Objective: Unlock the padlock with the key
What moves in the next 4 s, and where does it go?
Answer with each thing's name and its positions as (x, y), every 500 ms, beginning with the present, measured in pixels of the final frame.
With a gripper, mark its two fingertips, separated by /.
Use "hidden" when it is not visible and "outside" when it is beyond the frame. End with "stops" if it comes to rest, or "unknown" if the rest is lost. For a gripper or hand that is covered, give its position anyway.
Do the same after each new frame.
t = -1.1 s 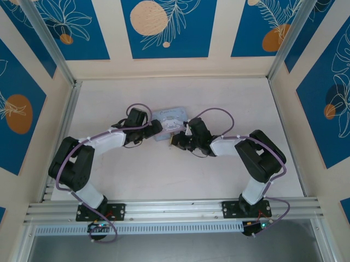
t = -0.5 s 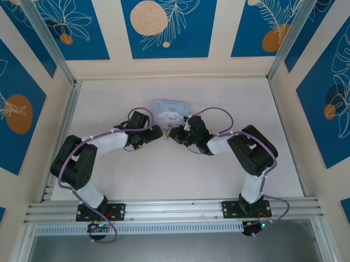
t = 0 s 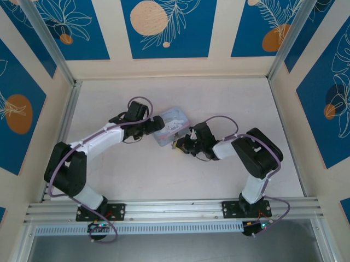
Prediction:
small blue padlock with key: (176, 142) (178, 143) (189, 142) (200, 140) (211, 141) (218, 149) (224, 155) stops
robot's left gripper: (144, 133)/(161, 125) (146, 138)/(162, 132) (149, 139)/(165, 133) (150, 139)/(166, 132) (148, 138)/(165, 133) (144, 136)/(162, 130) (128, 128)/(147, 122) (97, 118)/(119, 116) (96, 132)/(115, 130)
robot's right gripper: (175, 145)/(176, 145) (177, 146)/(178, 146) (178, 140)/(178, 140) (191, 126)/(191, 126) (212, 144)/(212, 144) (225, 151)/(229, 158) (230, 128)/(238, 143) (239, 114)/(256, 125) (233, 127)/(251, 132)

